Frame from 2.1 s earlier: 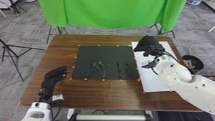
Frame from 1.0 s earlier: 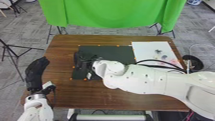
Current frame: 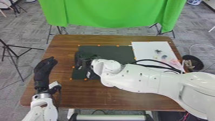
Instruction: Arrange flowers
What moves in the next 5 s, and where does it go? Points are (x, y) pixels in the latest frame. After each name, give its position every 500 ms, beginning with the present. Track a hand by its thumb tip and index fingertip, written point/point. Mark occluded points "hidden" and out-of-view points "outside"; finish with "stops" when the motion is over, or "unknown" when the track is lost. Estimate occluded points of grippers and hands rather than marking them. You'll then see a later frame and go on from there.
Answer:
small pink flower: hidden hidden hidden hidden hidden hidden hidden hidden (88, 47) (88, 54) (88, 58)
left hand: (56, 62)/(53, 57) (54, 63)/(50, 58) (51, 65)/(46, 59) (49, 71)/(43, 64) (51, 71)/(46, 64) (53, 71)/(47, 64) (53, 71)/(48, 64) (53, 71)/(48, 64) (55, 70)/(49, 63) (58, 69)/(52, 62) (59, 68)/(54, 61)
right hand: (78, 69)/(76, 66) (79, 58)/(77, 49) (92, 50)/(92, 35) (145, 52)/(151, 38) (152, 62)/(159, 53) (148, 65)/(154, 59) (126, 58)/(129, 52) (103, 51)/(103, 46) (90, 50)/(88, 45) (89, 56)/(87, 53) (90, 60)/(87, 57)

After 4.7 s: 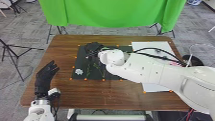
large pink flower: (175, 64) (175, 64) (175, 64) (175, 64) (175, 64) (175, 64) (175, 64) (175, 65) (176, 68) (167, 56) (124, 49)
left hand: (59, 69)/(53, 61) (60, 68)/(54, 61) (60, 68)/(55, 60) (60, 68)/(55, 61) (57, 69)/(53, 61) (52, 70)/(47, 62) (50, 72)/(46, 63) (51, 73)/(46, 64) (51, 72)/(47, 62) (50, 70)/(47, 62) (51, 69)/(47, 63)
right hand: (89, 59)/(87, 56) (90, 60)/(87, 57) (90, 62)/(88, 58) (91, 62)/(88, 55) (110, 54)/(110, 44) (139, 42)/(145, 29) (158, 48)/(167, 37) (168, 62)/(177, 58) (171, 66)/(176, 63) (164, 55)/(169, 51) (121, 47)/(124, 43)

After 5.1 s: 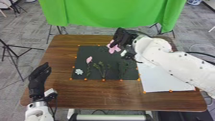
large pink flower: (114, 47) (108, 54) (102, 61) (101, 63) stops
left hand: (51, 69)/(47, 63) (52, 68)/(48, 62) (53, 66)/(50, 61) (53, 66)/(50, 60) (53, 66)/(50, 60) (53, 66)/(50, 60) (52, 67)/(49, 60) (53, 68)/(49, 62) (55, 71)/(49, 62) stops
right hand: (111, 46)/(113, 41) (105, 53)/(106, 49) (99, 59)/(98, 56) (97, 61)/(97, 58) (96, 61)/(97, 57) (92, 60)/(96, 52) (99, 44)/(104, 37) (139, 49)/(147, 41) (147, 55)/(153, 49) (152, 59)/(158, 54) (153, 59)/(156, 57)

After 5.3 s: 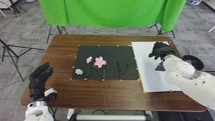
white daisy: (152, 55) (119, 54) (107, 57) (105, 59) (105, 63) stops
round blue-grey flower: hidden hidden (164, 58) (164, 58) hidden hidden (164, 58) (164, 58) (164, 58) (160, 56) (135, 55)
right hand: (149, 56)/(153, 54) (119, 58)/(119, 53) (107, 61)/(105, 55) (106, 62)/(105, 57) (106, 64)/(105, 56) (111, 52)/(112, 43) (145, 45)/(150, 36) (156, 53)/(162, 46) (160, 61)/(164, 56) (156, 56)/(160, 54) (133, 55)/(135, 52)

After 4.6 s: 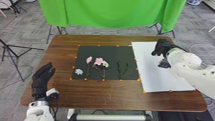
round blue-grey flower: (156, 53) (130, 55) (126, 62) (123, 62) stops
dark star-shaped flower: hidden hidden (158, 51) hidden hidden hidden hidden (157, 50) (156, 48) (149, 50) (141, 56)
right hand: (152, 54)/(156, 52) (128, 55)/(129, 52) (124, 62)/(124, 59) (123, 65)/(122, 59) (122, 60)/(124, 53) (138, 48)/(144, 37) (148, 52)/(154, 44) (153, 55)/(159, 49) (153, 51)/(157, 48) (147, 53)/(150, 50) (139, 58)/(142, 55)

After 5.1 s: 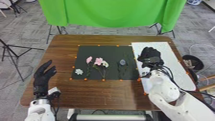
dark star-shaped flower: (140, 57) (133, 63) (131, 67) (130, 69) stops
left hand: (56, 71)/(51, 60) (56, 71)/(52, 61) (56, 71)/(52, 61) (56, 72)/(53, 61) (57, 72)/(54, 62) (59, 69)/(56, 60) (63, 61)/(63, 52) (68, 55)/(69, 46) (64, 58)/(66, 50) (63, 59)/(65, 51) (62, 60)/(63, 52)
right hand: (138, 59)/(140, 56) (131, 65)/(134, 61) (128, 69)/(132, 65) (127, 69)/(132, 64) (135, 63)/(139, 56) (155, 53)/(153, 43) (165, 57)/(157, 43) (183, 53)/(164, 43) (196, 55)/(167, 48) (190, 55)/(162, 49) (187, 55)/(159, 50)

